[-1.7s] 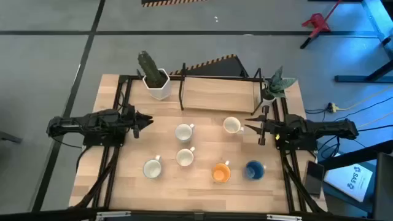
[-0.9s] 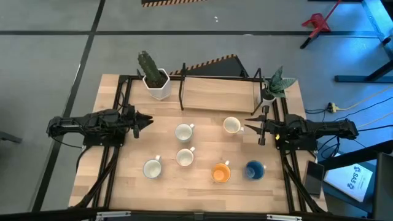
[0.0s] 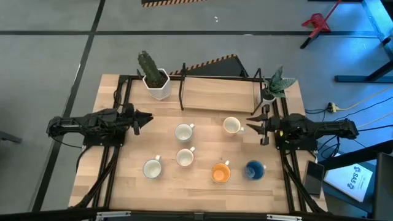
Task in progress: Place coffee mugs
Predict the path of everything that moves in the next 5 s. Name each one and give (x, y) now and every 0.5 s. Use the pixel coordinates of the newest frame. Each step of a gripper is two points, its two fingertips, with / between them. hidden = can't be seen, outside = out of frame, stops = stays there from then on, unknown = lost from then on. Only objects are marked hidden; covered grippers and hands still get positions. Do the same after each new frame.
robot's left gripper: (153, 114)/(153, 117) (146, 98)/(147, 99) (137, 88)/(137, 90) (133, 84)/(133, 85) (139, 85)/(140, 87) (161, 101)/(161, 108) (156, 103)/(158, 110) (153, 103)/(156, 109) (151, 100)/(154, 107) stops
robot's right gripper: (246, 123)/(247, 119) (265, 97)/(267, 93) (240, 109)/(240, 104) (226, 110)/(226, 105) (229, 112)/(229, 102) (232, 115)/(231, 102) (233, 124)/(231, 112) (235, 136)/(232, 125) (236, 137)/(233, 129) (235, 136)/(235, 135) (227, 118)/(227, 118)

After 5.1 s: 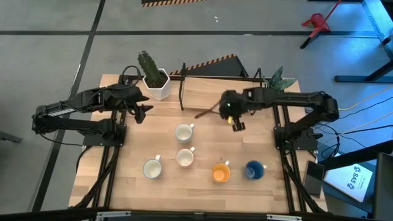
robot's right gripper: (225, 113)/(225, 113) (204, 90)/(204, 90) (202, 92)/(202, 92) (203, 92)/(203, 92) (204, 92)/(204, 92) (203, 93)/(203, 92) (202, 93)/(201, 88) (196, 81)/(194, 76) (203, 82)/(202, 76) (210, 93)/(209, 88) (205, 91)/(205, 86)

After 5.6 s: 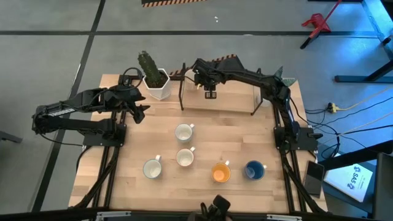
robot's right gripper: (207, 85)/(207, 80) (205, 94)/(204, 89) (197, 94)/(197, 89) (200, 94)/(199, 89) (200, 95)/(199, 90) (204, 97)/(204, 92) (200, 92)/(200, 86) (203, 83)/(203, 78) (201, 88)/(201, 83) (190, 104)/(188, 99) (183, 118)/(180, 113)

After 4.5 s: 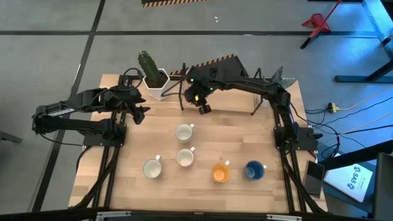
pale grey mug: (184, 133) (184, 133) (184, 133) (186, 132) (196, 123) (206, 102) (217, 80) stops
robot's right gripper: (190, 104)/(188, 99) (183, 118)/(180, 113) (183, 128)/(182, 123) (186, 129)/(185, 125) (196, 116)/(196, 116) (217, 82)/(217, 82) (214, 76)/(214, 76) (217, 74)/(217, 74) (218, 75)/(218, 75) (219, 78)/(218, 74) (217, 75)/(216, 69)

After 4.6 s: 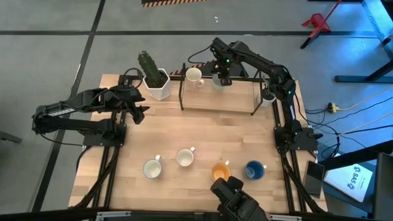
robot's right gripper: (219, 78)/(218, 74) (217, 74)/(216, 68) (204, 70)/(204, 63) (199, 89)/(197, 83) (204, 88)/(204, 88) (201, 84)/(201, 84) (203, 82)/(203, 82) (205, 78)/(205, 78) (203, 79)/(203, 78) (221, 103)/(220, 97) (252, 143)/(252, 136)

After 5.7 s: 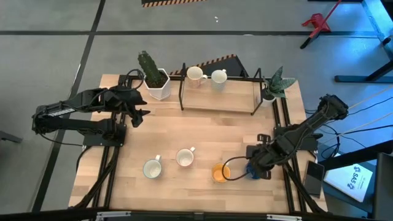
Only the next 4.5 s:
blue mug: (254, 170) (255, 170) (253, 158) (248, 125) (241, 96) (242, 87) (243, 84) stops
robot's right gripper: (255, 163)/(255, 157) (253, 168)/(253, 162) (251, 156)/(251, 156) (248, 117)/(248, 117) (241, 89)/(241, 89) (242, 78)/(242, 78) (243, 78)/(243, 78) (243, 77)/(243, 74) (239, 64)/(239, 59) (218, 102)/(216, 96)

